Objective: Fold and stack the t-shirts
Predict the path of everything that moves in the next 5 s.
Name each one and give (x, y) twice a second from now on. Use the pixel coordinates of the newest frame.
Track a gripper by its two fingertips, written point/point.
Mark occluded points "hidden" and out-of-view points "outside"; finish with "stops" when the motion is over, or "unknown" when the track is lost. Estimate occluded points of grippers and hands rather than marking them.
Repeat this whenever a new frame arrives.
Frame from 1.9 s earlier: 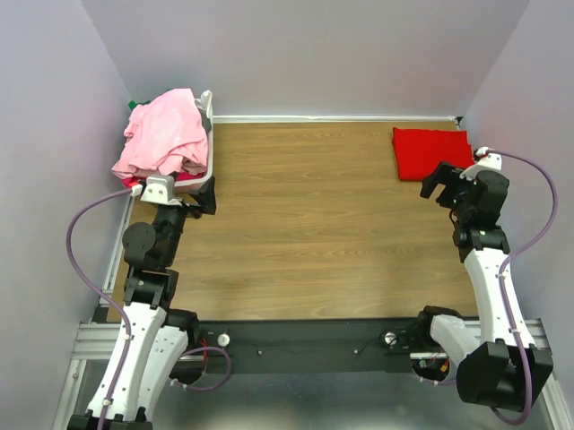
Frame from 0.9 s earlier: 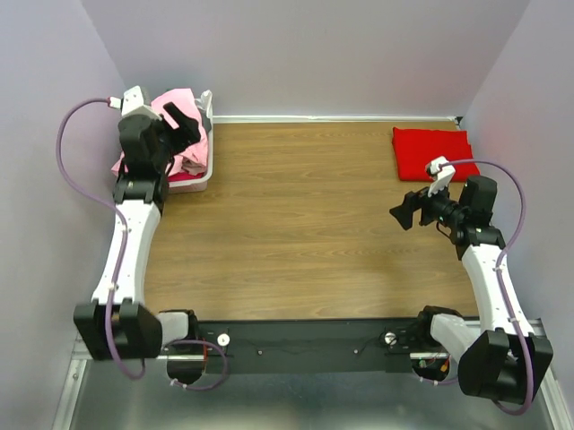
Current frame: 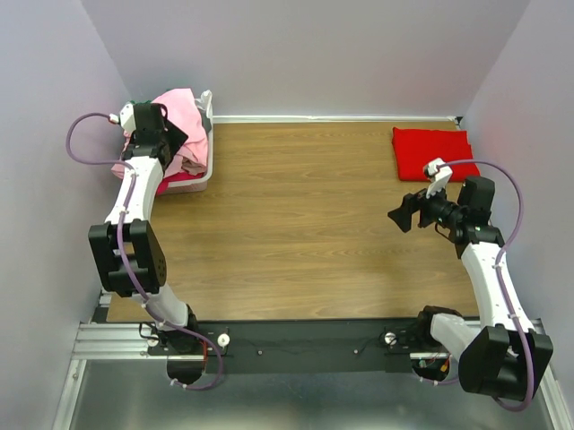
light pink t-shirt: (164, 135) (164, 135) (167, 134) (180, 132) (219, 147) (274, 177) (311, 211) (318, 236) stops
robot's left gripper: (164, 155)/(178, 138) (163, 149)/(172, 138) (165, 139)/(165, 139) (170, 87)/(170, 87) (226, 53)/(226, 53) (270, 69)/(270, 69) (300, 127)/(300, 127) (276, 176)/(294, 181) (245, 196)/(269, 199) (257, 260)/(272, 254) (253, 265)/(268, 256)
robot's right gripper: (390, 213)/(412, 200) (389, 214)/(411, 202) (389, 214)/(411, 202) (389, 214)/(411, 202) (391, 214)/(413, 202) (392, 214)/(416, 203) (394, 214)/(417, 203) (392, 217)/(414, 204) (380, 243)/(393, 221) (388, 266)/(398, 242) (389, 271)/(398, 248)

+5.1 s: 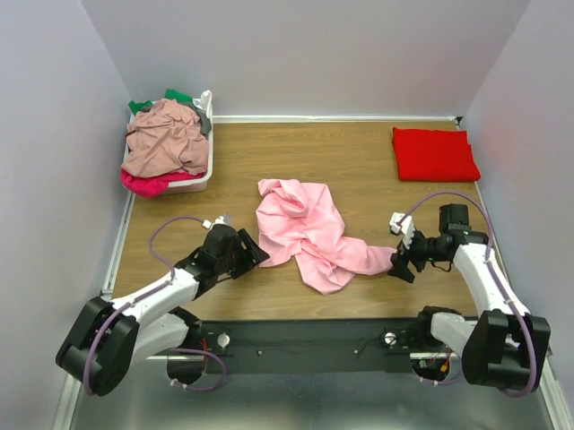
light pink t-shirt: (317, 235) (314, 233) (317, 232) (329, 230) (343, 224) (297, 241) (308, 264) (301, 234) (300, 211) (301, 171) (289, 184)
robot's left gripper: (254, 264)/(268, 255) (261, 260)/(268, 256) (266, 253)/(266, 253) (259, 215)/(259, 215) (215, 192)/(215, 192) (174, 187)/(174, 187) (230, 158)/(230, 158) (242, 138)/(242, 138) (244, 124)/(244, 124) (200, 107)/(200, 107) (116, 141)/(116, 141)
robot's right gripper: (388, 272)/(396, 249) (380, 272)/(386, 253) (384, 259)/(384, 259) (397, 214)/(397, 214) (427, 167)/(427, 167) (458, 155)/(458, 155) (398, 170)/(398, 170) (367, 175)/(367, 175) (364, 148)/(364, 148) (404, 120)/(404, 120) (480, 102)/(480, 102)

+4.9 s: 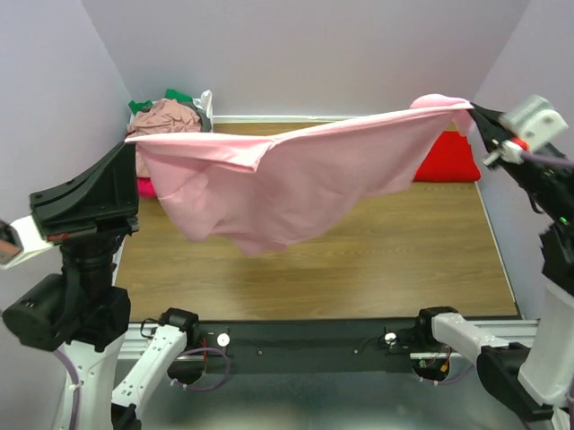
light pink t-shirt: (285, 176) (317, 238) (317, 234) (303, 199) (305, 198) (304, 199) (301, 203) (295, 212) (295, 216) stops
robot's left gripper: (125, 137)/(125, 137) (198, 133)/(198, 133) (255, 140)/(255, 140) (238, 111)/(253, 105) (230, 213)/(243, 205) (222, 242)/(232, 232) (229, 246)/(229, 246) (228, 255)/(228, 255) (233, 260)/(233, 260) (238, 264)/(238, 264) (239, 266)/(239, 266)
robot's right gripper: (467, 103)/(467, 103) (426, 133)/(426, 133) (369, 172)/(369, 172) (376, 142)/(391, 134) (379, 221)/(393, 212) (376, 233)/(389, 222) (385, 243)/(395, 229) (398, 261)/(403, 245) (402, 268)/(402, 265) (414, 270)/(415, 266) (405, 267)/(407, 257)

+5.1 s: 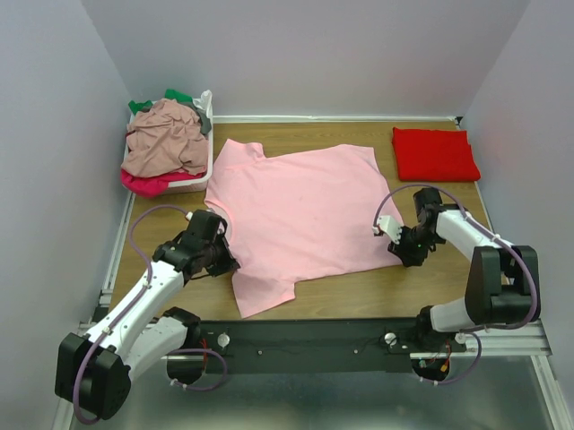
light pink t-shirt: (297, 218) (305, 224) (313, 230) stops
robot's left gripper: (239, 265)/(239, 265) (243, 269)/(243, 269) (252, 278)/(257, 277) (248, 209)/(268, 212) (227, 142)/(250, 147) (224, 131)/(246, 136) (227, 128)/(241, 132) (232, 137)/(242, 140) (234, 146)/(242, 149) (236, 149)/(242, 151) (239, 151)/(244, 152)
robot's right gripper: (405, 265)/(407, 257) (415, 270)/(415, 270) (414, 254)/(418, 239) (372, 231)/(379, 220) (371, 227)/(379, 217) stops

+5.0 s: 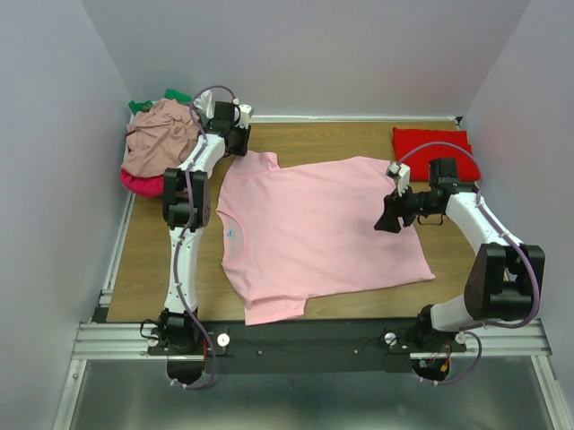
light pink t-shirt: (315, 232) (315, 232) (315, 231) (315, 231) (315, 231) (315, 229) (314, 224) (313, 197) (297, 136) (310, 174) (309, 243)
robot's left gripper: (239, 151)/(244, 152) (242, 152)/(242, 152) (238, 140)/(238, 140) (239, 143)/(239, 143) (239, 143)/(239, 143) (239, 146)/(239, 146) (239, 146)/(239, 146) (233, 123)/(233, 123) (186, 78)/(186, 78) (104, 97)/(104, 97) (189, 103)/(189, 103)
robot's right gripper: (375, 227)/(383, 217) (376, 226)/(385, 216) (375, 167)/(384, 165) (378, 158)/(386, 159) (381, 162)/(383, 162) (382, 148)/(382, 148) (384, 150)/(384, 150) (397, 124)/(397, 124) (443, 77)/(443, 77) (538, 71)/(538, 71) (458, 109)/(458, 109)

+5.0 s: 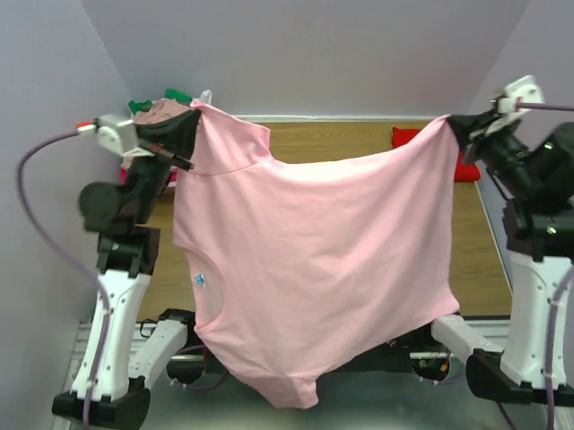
light pink t-shirt: (309, 248) (298, 251) (293, 218) (295, 219) (301, 218) (301, 221) stops
robot's left gripper: (196, 107)/(196, 107) (238, 144)/(238, 144) (235, 120)/(235, 120) (235, 134)/(235, 134) (236, 130)/(236, 130) (236, 144)/(236, 144) (235, 149)/(235, 149) (235, 147)/(235, 147) (238, 126)/(238, 126) (241, 131)/(241, 131) (239, 145)/(239, 145)
robot's right gripper: (450, 116)/(450, 116) (380, 175)/(380, 175) (377, 153)/(377, 153) (385, 146)/(385, 146) (392, 146)/(392, 146) (395, 155)/(395, 155) (393, 170)/(393, 170) (393, 164)/(393, 164) (390, 153)/(390, 153) (388, 155)/(388, 155) (390, 161)/(390, 161)

